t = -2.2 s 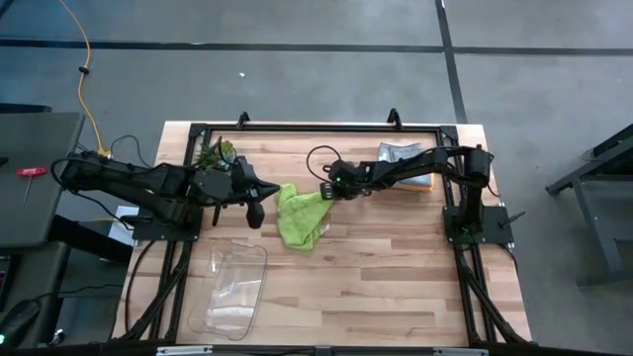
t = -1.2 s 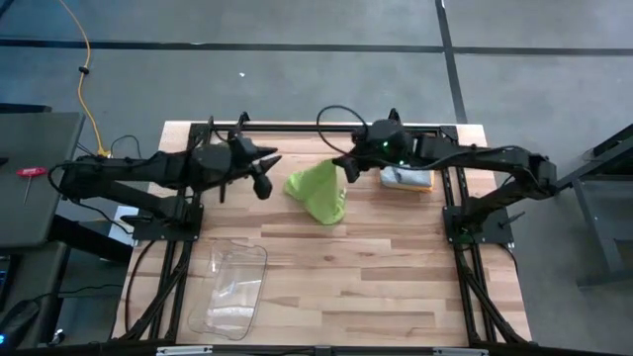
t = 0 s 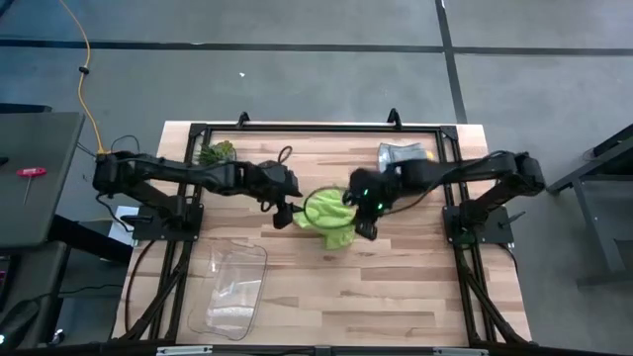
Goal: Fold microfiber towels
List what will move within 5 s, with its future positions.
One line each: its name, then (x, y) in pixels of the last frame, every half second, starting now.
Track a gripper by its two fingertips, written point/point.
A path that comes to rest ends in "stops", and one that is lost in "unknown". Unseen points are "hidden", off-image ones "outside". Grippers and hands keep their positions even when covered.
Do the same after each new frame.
green microfiber towel: (328, 217) (325, 215) (322, 217) (315, 219) (310, 221) stops
robot's left gripper: (302, 198)/(304, 210) (306, 207)/(308, 219) (293, 220)/(293, 220) (279, 236)/(279, 237) (276, 227)/(275, 236) (283, 209)/(282, 219) (282, 214)/(285, 219) (280, 223)/(283, 228) (282, 224)/(284, 230) (275, 221)/(278, 228) (276, 228)/(280, 233)
robot's right gripper: (354, 223)/(354, 223) (347, 242)/(347, 242) (345, 242)/(345, 242) (344, 239)/(344, 239) (344, 239)/(344, 239) (343, 239)/(343, 239) (341, 239)/(341, 239) (339, 238)/(339, 238) stops

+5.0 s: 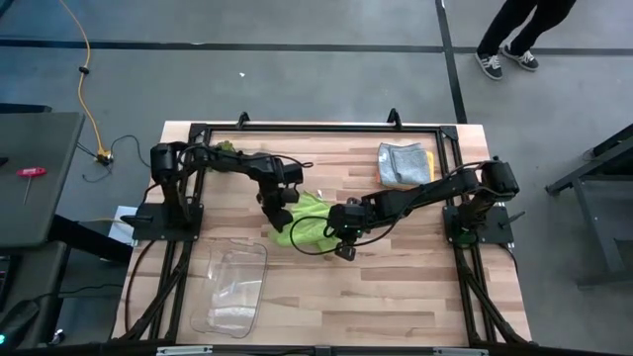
green microfiber towel: (308, 223) (308, 223) (308, 223) (308, 223) (308, 223) (308, 223) (308, 223) (312, 220) (318, 217) (309, 162) (314, 162)
robot's left gripper: (276, 228)/(280, 233) (278, 236)/(281, 242) (289, 238)/(286, 246) (289, 236)/(286, 244) (286, 232)/(285, 234) (282, 229)/(280, 235) (278, 229)/(275, 237) (276, 230)/(276, 232) (281, 196)/(281, 196) (274, 135)/(274, 135) (269, 132)/(269, 132)
robot's right gripper: (337, 236)/(337, 236) (336, 235)/(336, 235) (336, 235)/(336, 235) (336, 235)/(336, 235) (336, 235)/(336, 235) (336, 235)/(336, 235) (335, 235)/(335, 235) (336, 235)/(336, 235) (341, 206)/(341, 206) (349, 154)/(349, 154) (359, 160)/(359, 160)

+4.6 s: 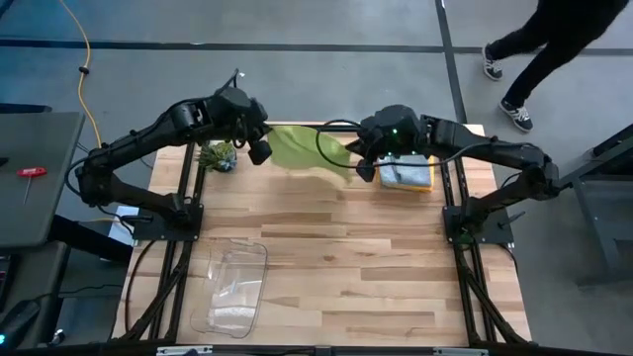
green microfiber towel: (308, 151) (315, 164) (313, 168) (311, 172) (312, 166) (315, 155) (310, 179) (310, 183) (308, 188) (308, 200) (309, 202)
robot's left gripper: (272, 130)/(272, 130) (269, 139)/(269, 139) (268, 171)/(268, 171) (258, 166)/(258, 166) (269, 123)/(269, 123) (272, 145)/(272, 145) (270, 183)/(270, 183) (269, 196)/(269, 196) (269, 207)/(269, 207) (265, 220)/(265, 220) (266, 226)/(266, 226)
robot's right gripper: (347, 149)/(347, 149) (358, 166)/(358, 166) (330, 199)/(330, 199) (341, 192)/(341, 192) (362, 131)/(362, 131) (353, 167)/(353, 167) (345, 204)/(345, 204) (346, 216)/(346, 216) (346, 218)/(346, 218) (348, 229)/(348, 229) (344, 228)/(344, 228)

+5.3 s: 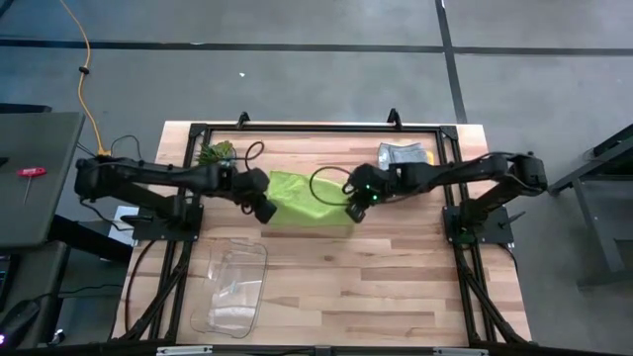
robot's left gripper: (267, 204)/(267, 204) (270, 186)/(270, 186) (272, 186)/(272, 187) (270, 180)/(270, 180) (269, 178)/(269, 178) (267, 175)/(270, 177) (273, 174)/(282, 182) (301, 196)/(306, 201) (297, 220)/(297, 220) stops
robot's right gripper: (349, 202)/(349, 202) (355, 190)/(355, 190) (358, 186)/(358, 186) (359, 182)/(359, 182) (359, 182)/(361, 180) (352, 185)/(361, 179) (351, 194)/(360, 187) (351, 199)/(358, 197) (351, 198)/(359, 197) (343, 216)/(351, 217) (336, 200)/(343, 203)

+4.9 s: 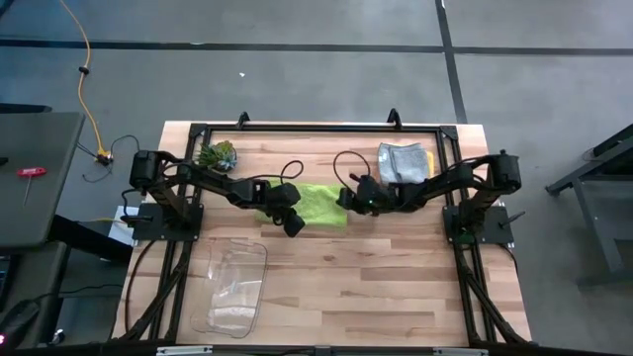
robot's left gripper: (297, 219)/(297, 219) (297, 220)/(297, 220) (297, 221)/(297, 221) (297, 221)/(297, 221) (297, 223)/(297, 223) (297, 223)/(297, 223) (297, 223)/(297, 223) (297, 223)/(297, 223) (297, 224)/(297, 224) (300, 210)/(300, 210) (323, 213)/(323, 213)
robot's right gripper: (337, 203)/(344, 206) (332, 188)/(338, 191) (340, 194)/(347, 192) (345, 216)/(353, 216) (337, 205)/(345, 207) (331, 211)/(338, 214) (334, 193)/(341, 197) (330, 185)/(336, 190) (334, 174)/(341, 177) (341, 203)/(348, 200) (360, 185)/(368, 183)

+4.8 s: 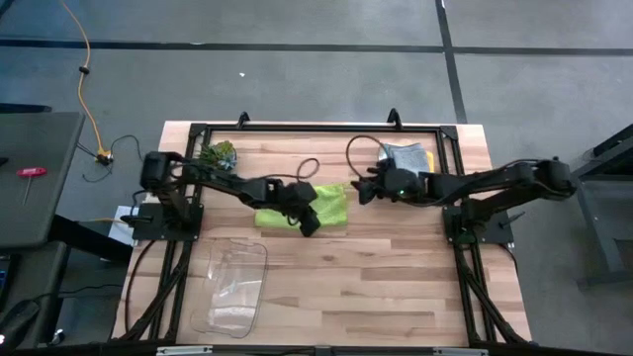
robot's left gripper: (315, 214)/(315, 214) (320, 216)/(320, 216) (318, 230)/(318, 230) (319, 231)/(319, 231) (320, 231)/(320, 231) (320, 230)/(320, 230) (318, 201)/(318, 201) (304, 188)/(304, 188) (293, 186)/(293, 186) stops
robot's right gripper: (351, 183)/(358, 180) (360, 200)/(369, 200) (339, 222)/(347, 224) (337, 211)/(345, 215) (334, 198)/(340, 203) (340, 178)/(348, 180) (341, 196)/(348, 191) (332, 219)/(336, 214) (339, 225)/(349, 223) (339, 215)/(353, 217) (335, 223)/(348, 224)

